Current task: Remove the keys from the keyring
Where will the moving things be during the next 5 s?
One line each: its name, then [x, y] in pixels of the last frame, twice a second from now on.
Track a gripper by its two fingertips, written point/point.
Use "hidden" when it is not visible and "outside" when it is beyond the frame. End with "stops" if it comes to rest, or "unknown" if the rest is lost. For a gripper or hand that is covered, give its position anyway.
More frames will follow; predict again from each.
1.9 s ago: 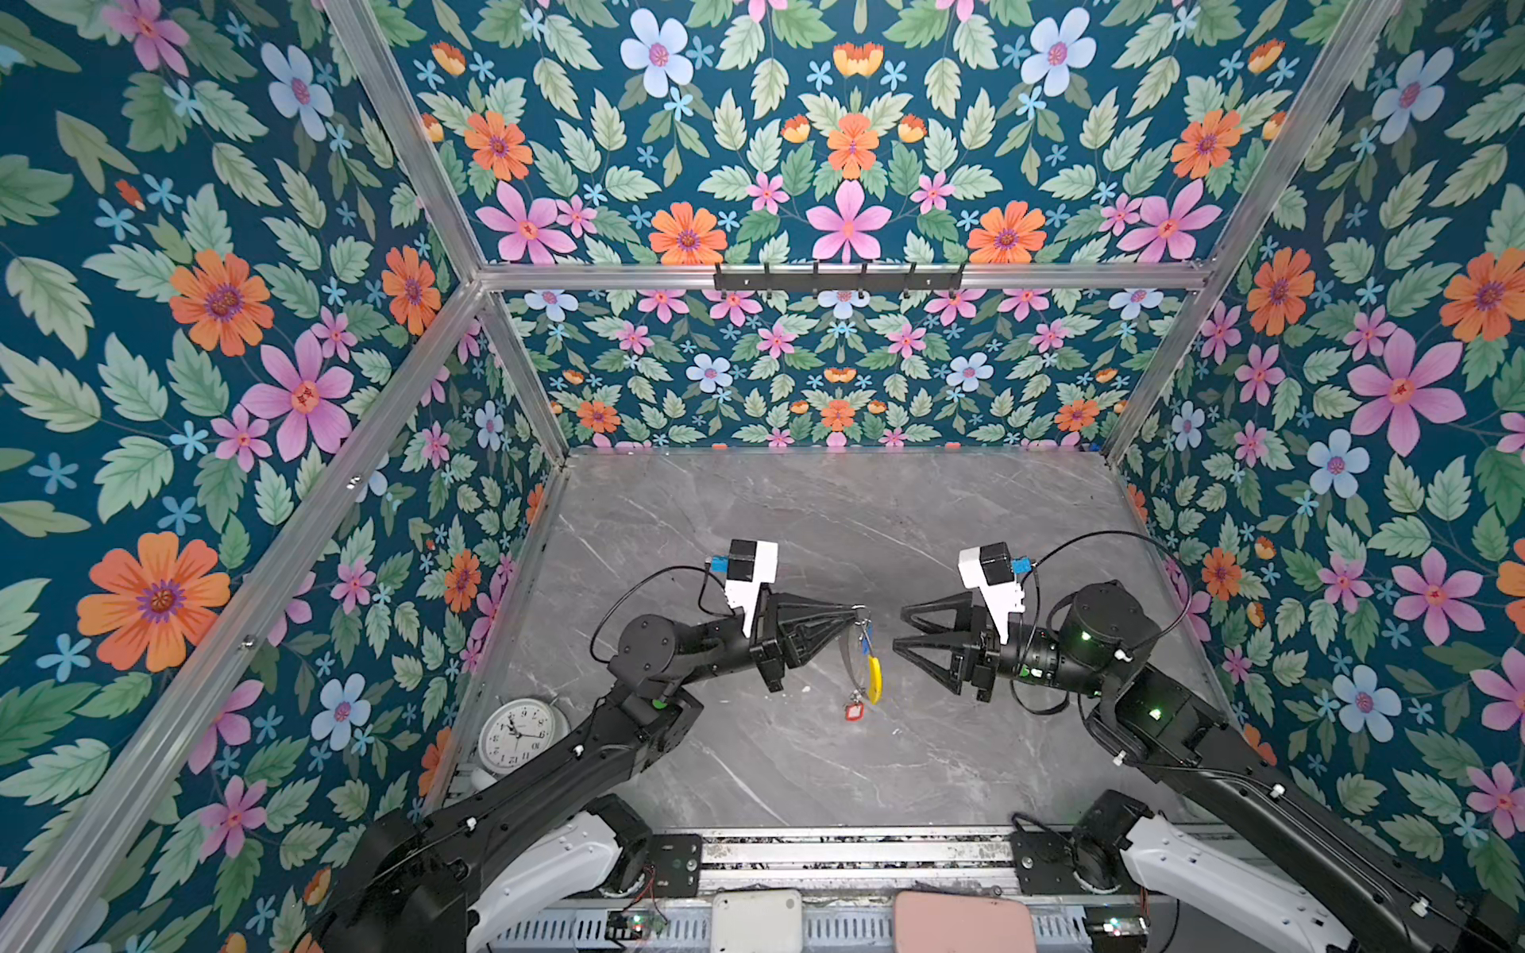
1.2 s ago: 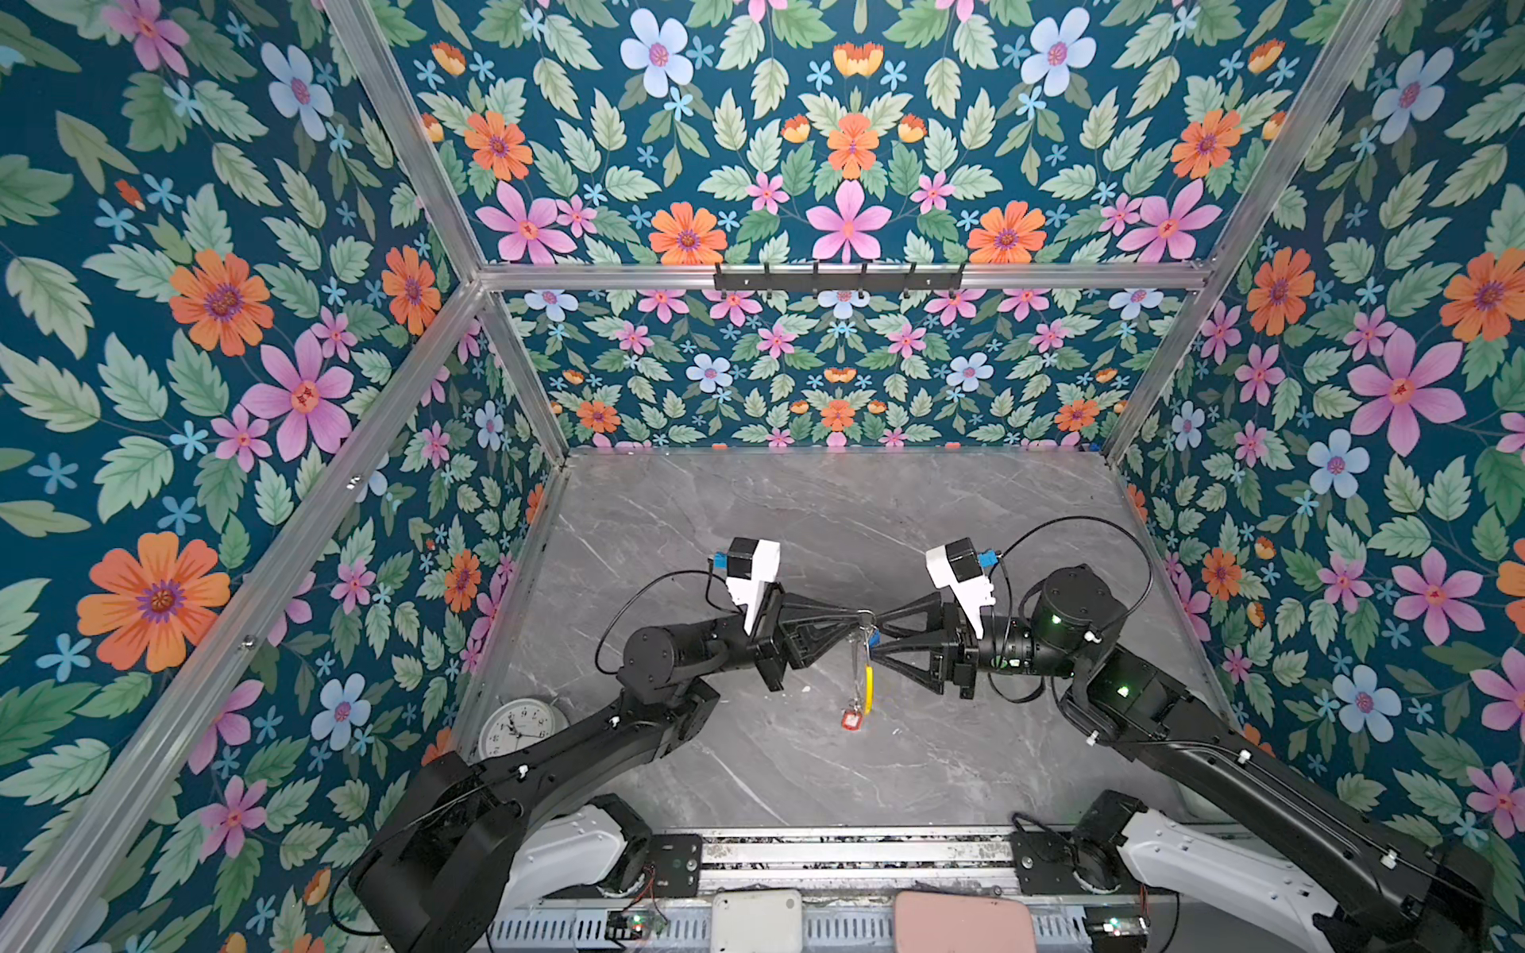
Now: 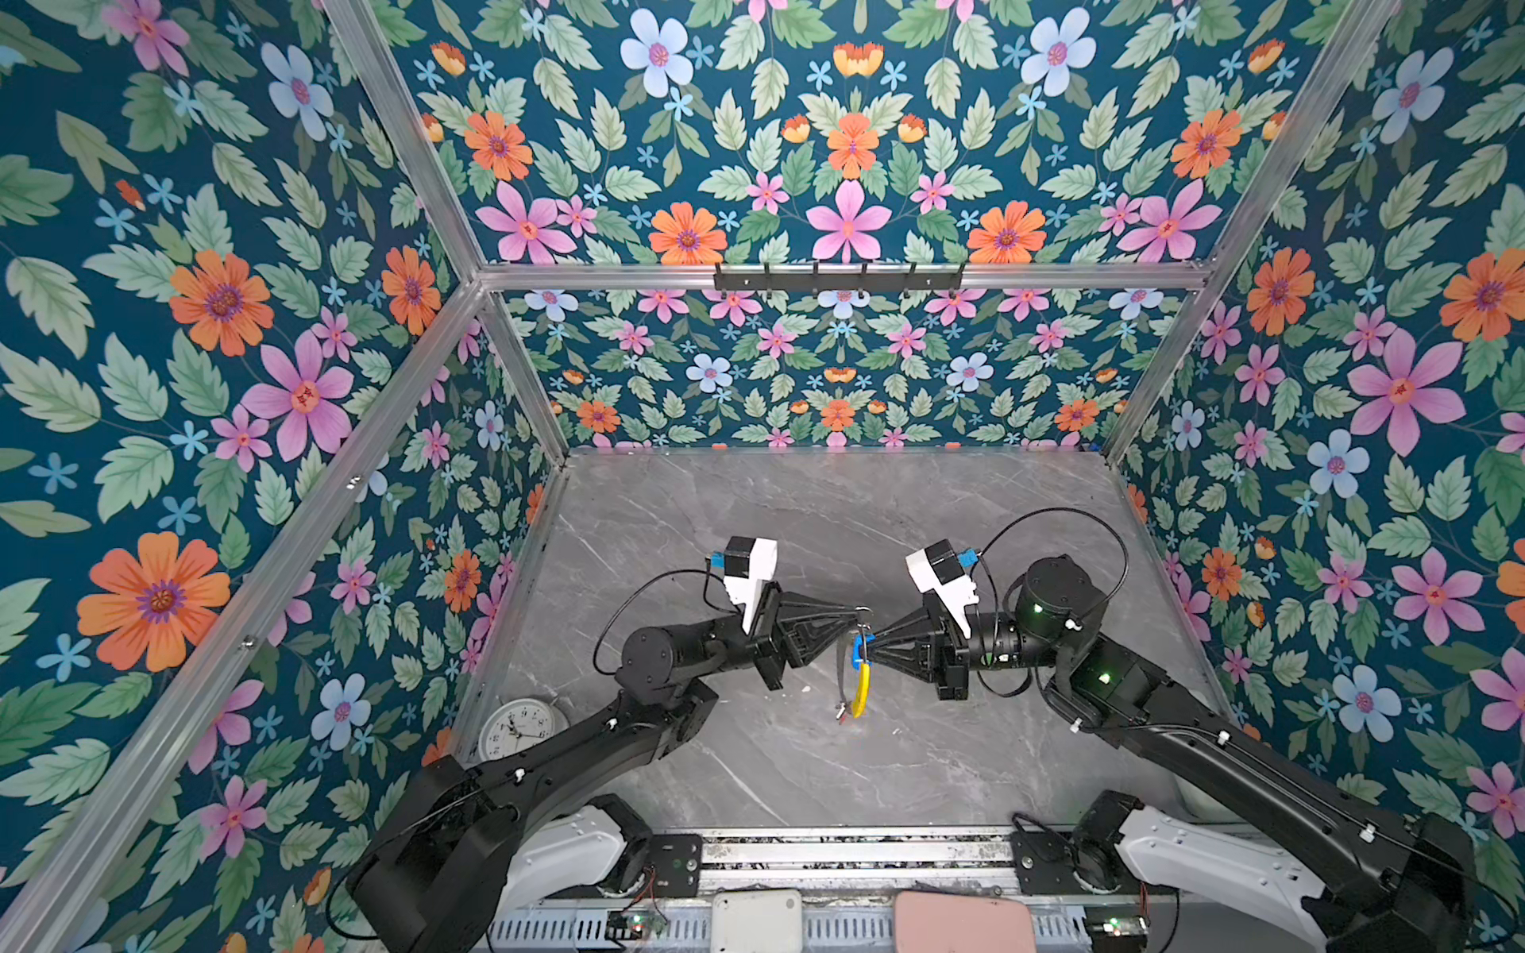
robot's right gripper: [860, 649]/[859, 648] [869, 657]/[868, 638] [875, 623]/[877, 596] [860, 617]/[860, 609] [864, 616]/[864, 615] [875, 626]/[875, 625] [874, 633]/[874, 632] [873, 630]/[874, 629] [883, 633]/[889, 606] [881, 647]/[887, 618] [866, 651]/[868, 632]

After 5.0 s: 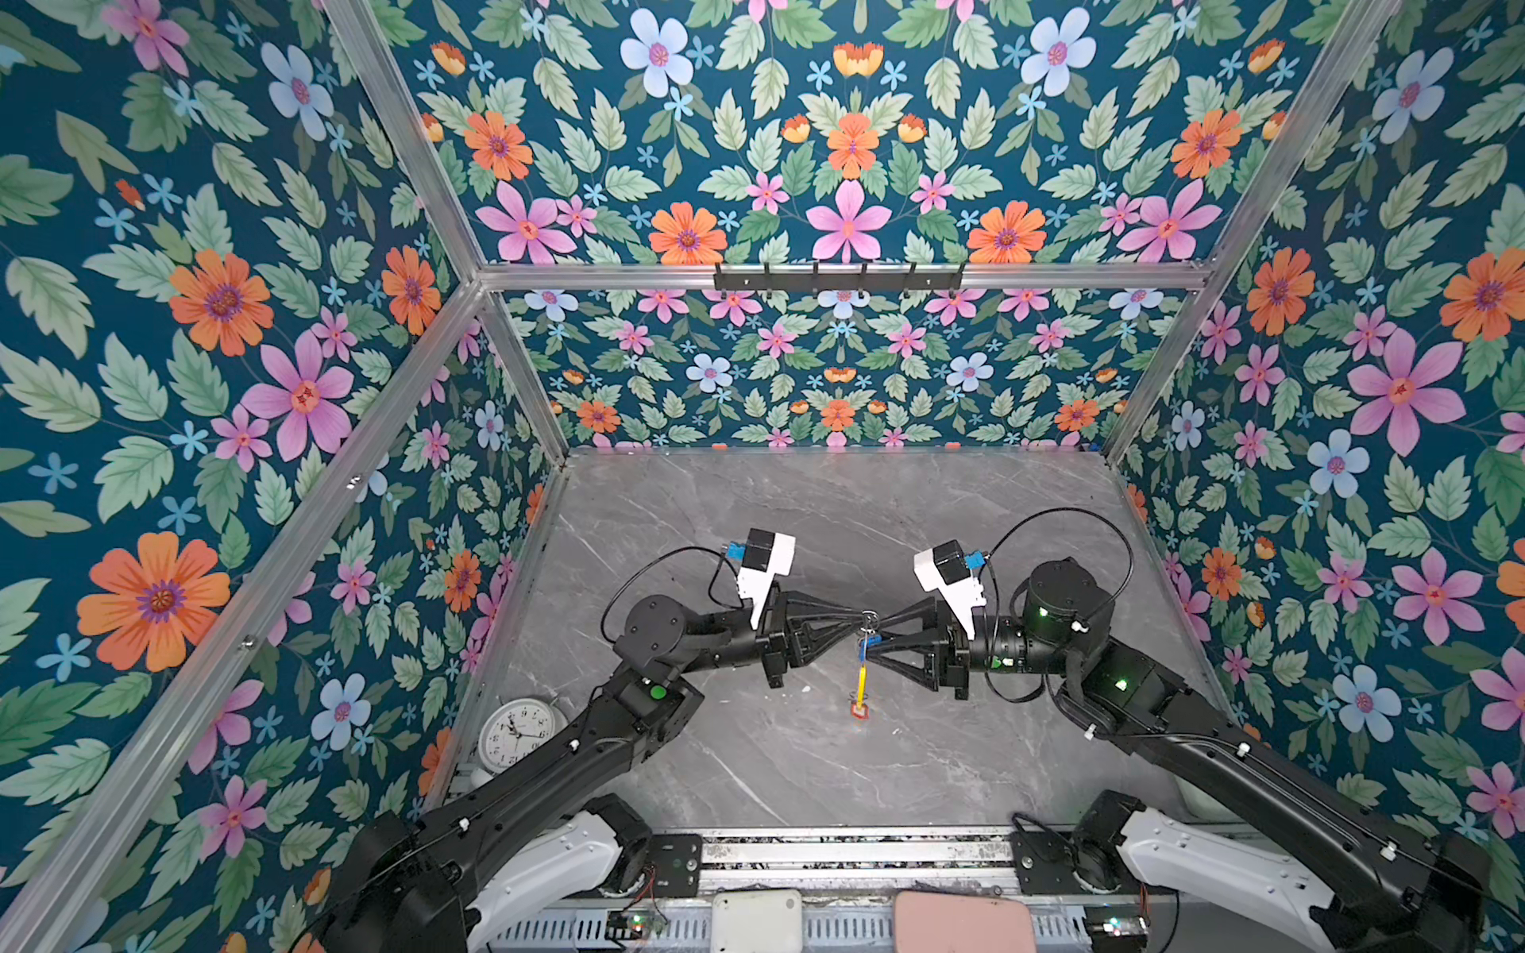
large keyring with yellow sleeve: [863, 665] [863, 662] [844, 653] [831, 647] [842, 655] [853, 663] [863, 669] stops
red-headed key: [858, 710] [851, 700] [828, 690] [815, 685] [839, 703] [862, 721] [869, 728] [872, 732] [874, 736] [870, 708] [855, 722]
robot's right gripper: [866, 651]/[868, 632] [865, 645]/[865, 644] [850, 647]/[850, 646] [853, 651]/[853, 648] [884, 637]/[894, 604] [856, 615]/[860, 598] [855, 608]/[855, 607] [874, 607]/[874, 606] [884, 627]/[884, 626] stops

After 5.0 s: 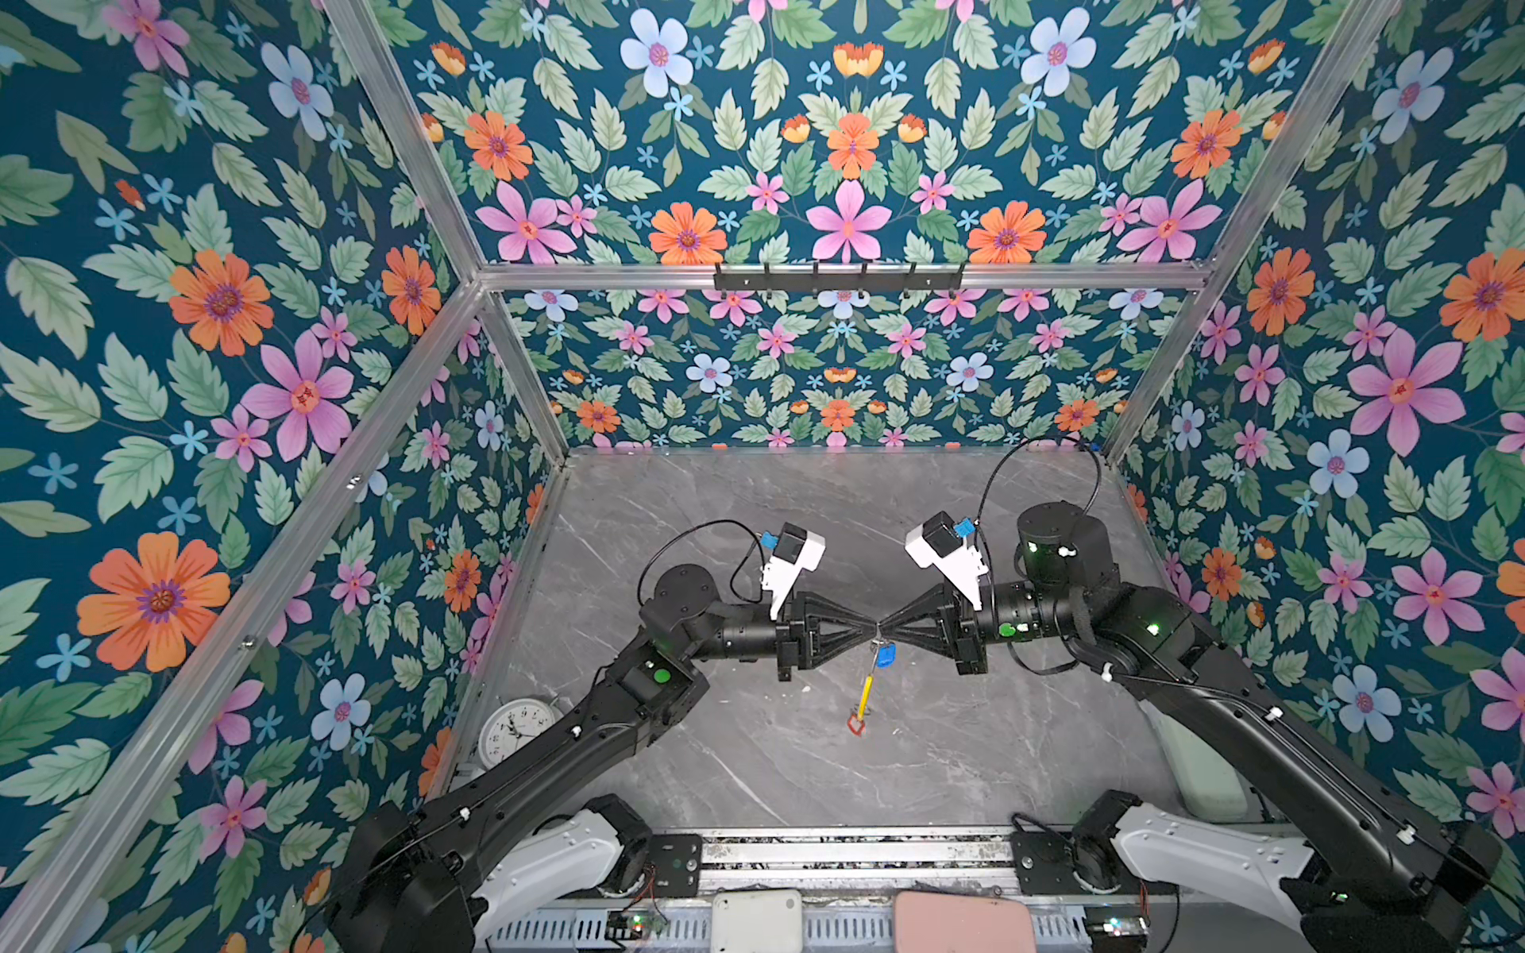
large keyring with yellow sleeve: [870, 677] [872, 679] [867, 672] [862, 664] [853, 660] [840, 659] [834, 660] [853, 669] [844, 660] [849, 658] [862, 662]
blue-headed key: [884, 655] [880, 661] [873, 656] [870, 648] [863, 651] [855, 652] [850, 652] [854, 647] [850, 640] [849, 635] [860, 642]
red-headed key: [855, 722] [857, 728] [857, 723] [856, 713] [842, 709] [822, 704] [819, 706] [870, 722] [853, 703] [866, 705] [871, 709]
robot's left gripper: [875, 627]/[875, 630] [873, 629]/[873, 629] [859, 624]/[859, 624] [858, 618]/[858, 618] [857, 614]/[857, 614] [854, 609]/[854, 609] [855, 609]/[855, 609] [846, 612]/[846, 612] [840, 607]/[840, 607] stops
robot's right gripper: [882, 628]/[882, 628] [879, 627]/[880, 622] [895, 636]/[903, 606] [876, 657]/[878, 630] [865, 648]/[865, 647] [856, 651]/[856, 650] [851, 651]/[851, 650] [885, 642]/[890, 611] [856, 615]/[858, 598] stops

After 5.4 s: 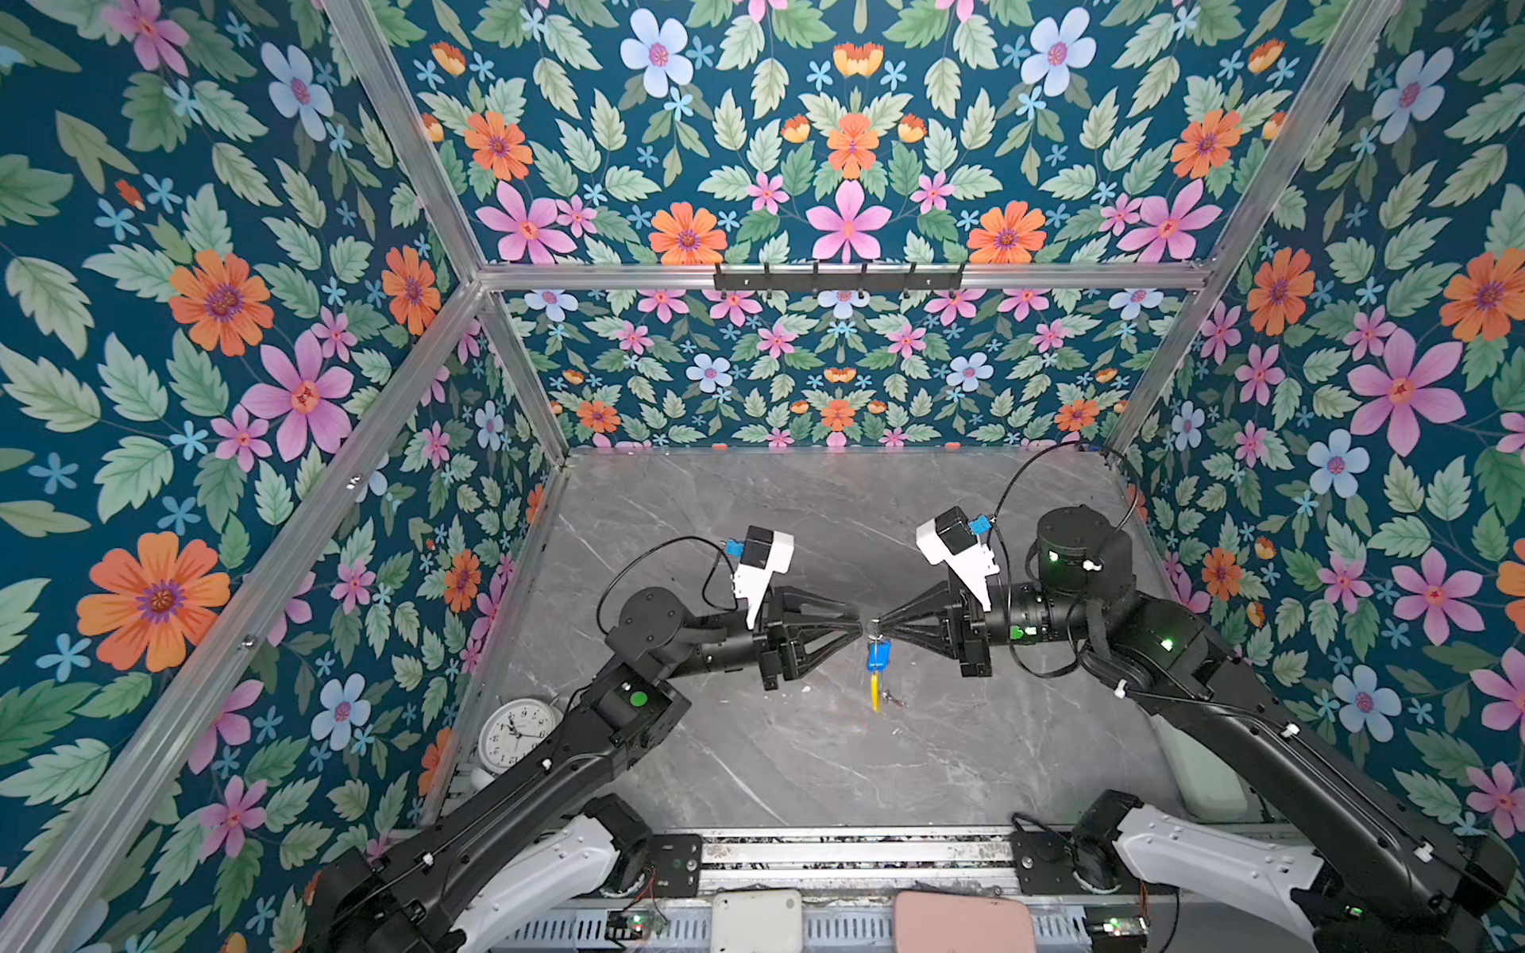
large keyring with yellow sleeve: [877, 669] [869, 687] [871, 683] [861, 677] [857, 675] [851, 667] [855, 660] [848, 655] [820, 653] [855, 665] [837, 658]
blue-headed key: [877, 655] [882, 666] [876, 662] [873, 662] [868, 657] [860, 641] stops
red-headed key: [886, 698] [862, 747] [871, 735] [858, 716] [842, 725] [837, 714] [852, 700] [834, 693] [789, 693] [879, 717] [823, 700]
robot's right gripper: [881, 625]/[881, 625] [884, 639]/[884, 638] [878, 633]/[878, 632] [874, 630]/[874, 629] [877, 624]/[881, 603] [876, 640]/[878, 612] [862, 639]/[863, 624] [858, 641]/[858, 640] [843, 646]/[843, 645] [859, 654]/[862, 630] [860, 621]/[866, 594]

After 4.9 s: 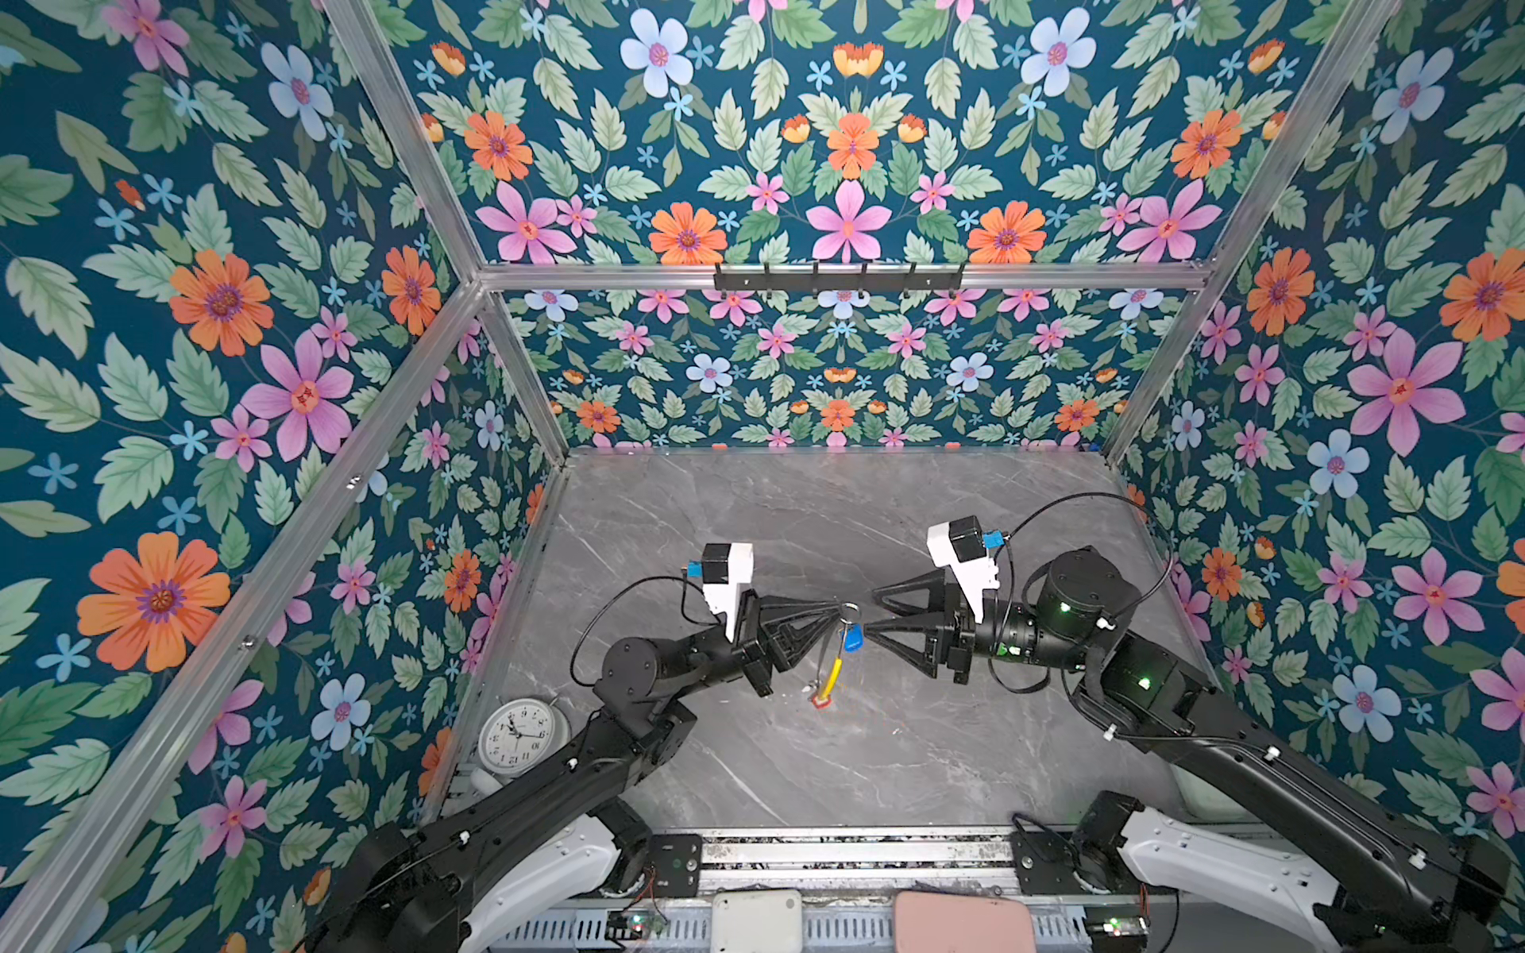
large keyring with yellow sleeve: [834, 658] [847, 658] [846, 660] [858, 654] [874, 674] [883, 675] [879, 678] [873, 683] [869, 682] [868, 671] [860, 662]
blue-headed key: [853, 639] [849, 636] [855, 639] [871, 633] [886, 652] [885, 665] [883, 666] [882, 665] [878, 662] [870, 655] [863, 641]
red-headed key: [820, 698] [838, 707] [860, 705] [850, 705] [858, 722] [874, 710] [871, 718] [863, 734] [858, 734] [860, 710] [855, 712]
robot's left gripper: [839, 608]/[839, 608] [838, 606]/[838, 606] [838, 602]/[838, 605] [833, 593]/[837, 620] [859, 605]/[865, 621] [870, 628]/[873, 635] [867, 633]/[870, 644] [874, 640]/[874, 642] [875, 640]/[875, 640] [864, 630]/[864, 630] [857, 614]/[857, 614]
robot's right gripper: [865, 627]/[872, 598] [850, 612]/[852, 600] [853, 609]/[854, 608] [869, 608]/[870, 608] [885, 629]/[885, 628] [884, 638]/[884, 637] [887, 643]/[887, 643] [880, 642]/[880, 641] [878, 640]/[878, 639] [885, 633]/[887, 609] [867, 654]/[868, 623]

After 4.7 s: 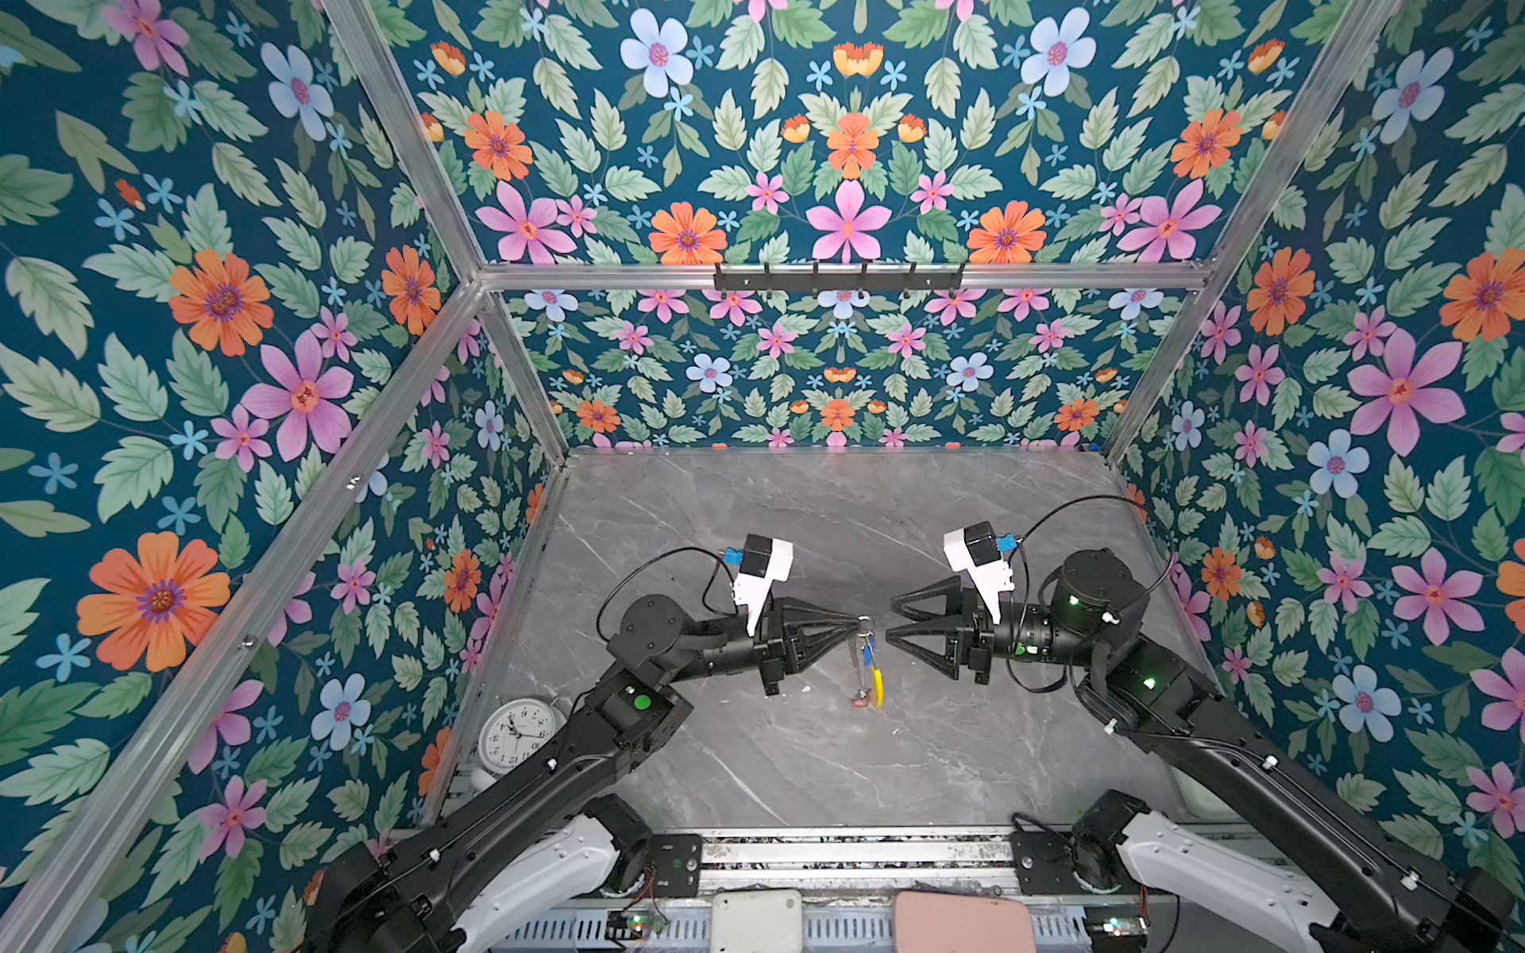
large keyring with yellow sleeve: [867, 667] [855, 657] [843, 643] [841, 655] [849, 660] [853, 660] [859, 659] [855, 656] [855, 656] [857, 657] [865, 669]
red-headed key: [860, 700] [849, 697] [834, 660] [810, 684] [832, 708] [845, 696] [857, 714] [851, 709] [848, 704] [848, 699] [855, 727]
robot's left gripper: [859, 623]/[859, 623] [856, 614]/[856, 614] [852, 608]/[852, 608] [852, 608]/[852, 608] [851, 609]/[851, 609] [848, 610]/[848, 610] [846, 605]/[846, 605] [846, 604]/[846, 604] [845, 602]/[846, 605] [841, 597]/[847, 614] [855, 612]/[861, 625]
robot's right gripper: [887, 633]/[891, 606] [861, 644]/[863, 626] [857, 641]/[857, 640] [847, 648]/[847, 647] [853, 664]/[854, 639] [891, 615]/[898, 587] [866, 604]/[865, 583] [859, 605]/[858, 595] [857, 601]/[857, 601] [867, 610]/[867, 609] [875, 631]/[875, 630]

